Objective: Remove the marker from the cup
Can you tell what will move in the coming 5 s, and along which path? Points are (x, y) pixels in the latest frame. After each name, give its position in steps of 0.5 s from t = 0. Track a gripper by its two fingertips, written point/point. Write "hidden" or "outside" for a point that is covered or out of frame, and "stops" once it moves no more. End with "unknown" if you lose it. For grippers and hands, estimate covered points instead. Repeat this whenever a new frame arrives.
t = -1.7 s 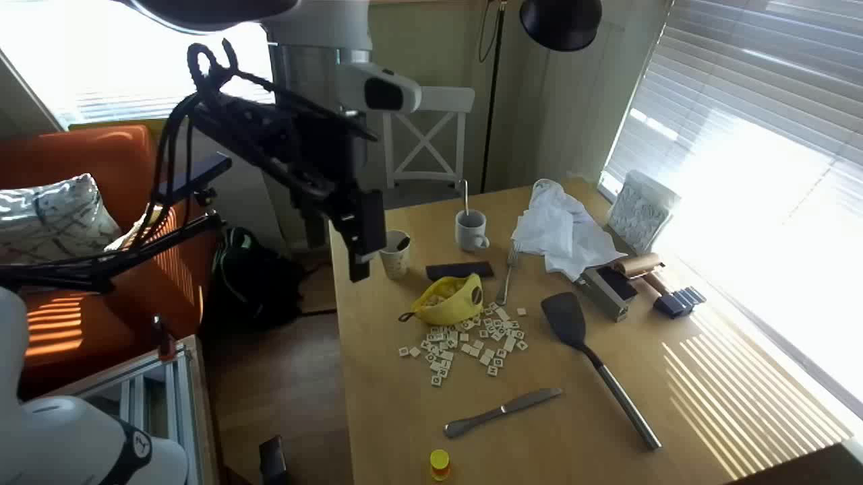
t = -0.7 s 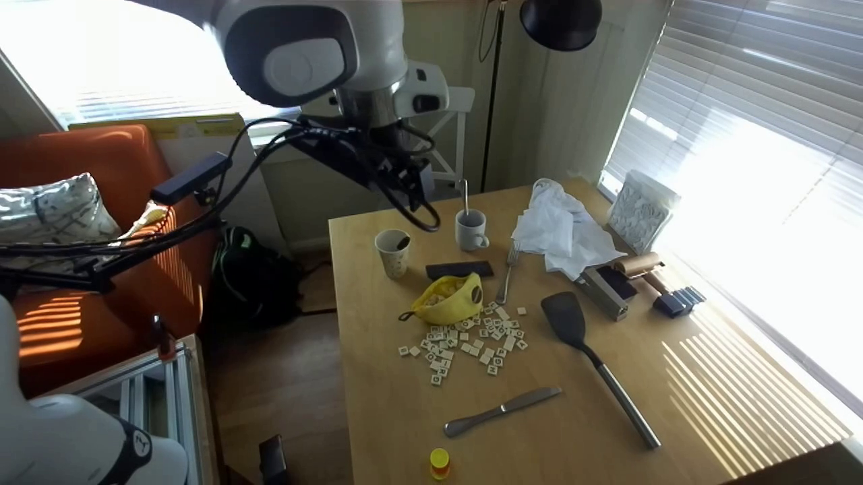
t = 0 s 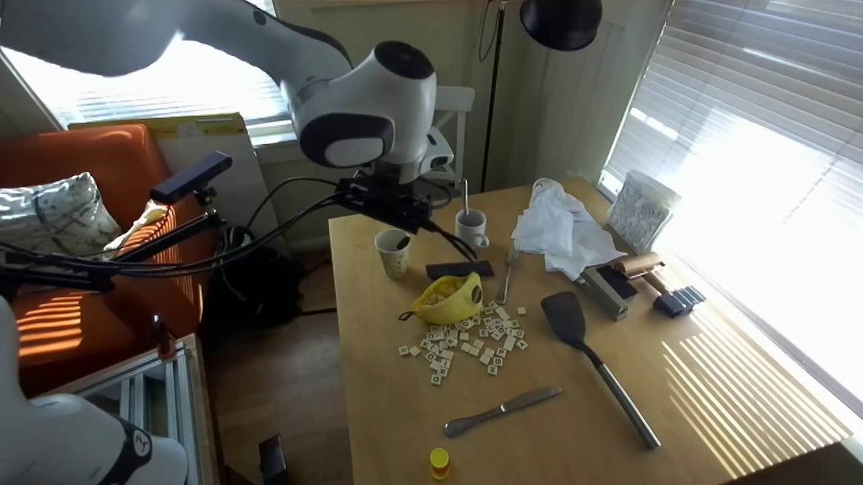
gripper: (410, 231)/(370, 216) (414, 230)/(374, 216) (423, 229)/(383, 223) (430, 222)/(393, 228) (415, 221)/(383, 234) (407, 226)/(376, 237) (415, 231)/(385, 241) (417, 238)/(390, 246) (415, 239)/(393, 246) (412, 240)/(395, 247) (406, 245)/(399, 248)

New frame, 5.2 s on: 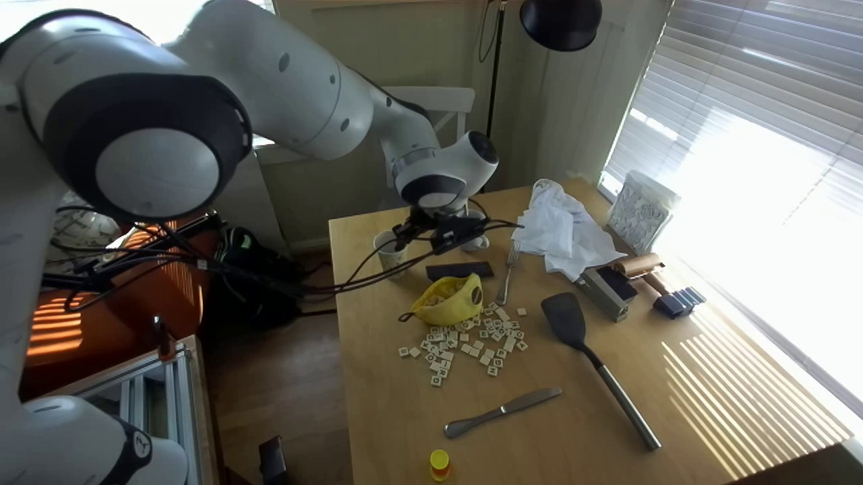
black marker: (399, 244) (411, 229) (423, 214) (448, 221) hidden hidden hidden hidden hidden hidden hidden
gripper: (406, 244)/(400, 247) (407, 226)/(400, 228) (420, 199)/(412, 201) (463, 224)/(454, 225) (472, 236)/(463, 236) (517, 262)/(508, 262) (537, 273)/(528, 272) (542, 301)/(534, 297) (532, 309)/(523, 306) (530, 336)/(522, 332) (540, 337)/(520, 332)

